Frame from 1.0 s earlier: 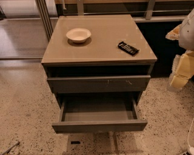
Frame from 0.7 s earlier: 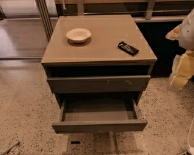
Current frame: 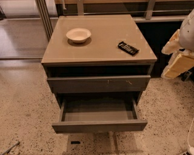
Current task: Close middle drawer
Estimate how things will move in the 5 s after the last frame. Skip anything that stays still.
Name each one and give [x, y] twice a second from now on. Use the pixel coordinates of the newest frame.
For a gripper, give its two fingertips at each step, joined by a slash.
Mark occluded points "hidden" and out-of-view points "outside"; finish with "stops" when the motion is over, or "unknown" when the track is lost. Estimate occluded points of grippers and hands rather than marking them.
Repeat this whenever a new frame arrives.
robot gripper: [162, 52]/[164, 77] [155, 73]/[155, 79] [144, 91]/[145, 95] [136, 102]/[137, 104] [135, 108]/[136, 110] [132, 118]/[133, 120] [126, 132]/[127, 135] [124, 136]/[125, 139] [124, 138]/[125, 141] [121, 136]/[122, 139] [117, 133]/[119, 136]

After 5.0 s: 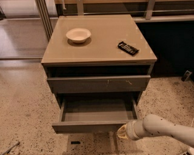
gray drawer: [99, 114] [99, 114] [99, 113] [99, 113] [99, 113] [99, 111] [99, 108] [99, 107] [99, 105] [99, 103] [99, 103]
robot gripper: [117, 133]/[119, 136] [116, 129]/[117, 132] [116, 127]/[117, 129] [116, 126]/[117, 129] [115, 125]/[115, 128] [115, 120]/[116, 123] [116, 115]/[116, 117] [118, 110]/[117, 113] [120, 107]/[119, 109] [122, 104]/[121, 107] [122, 105]/[121, 108]

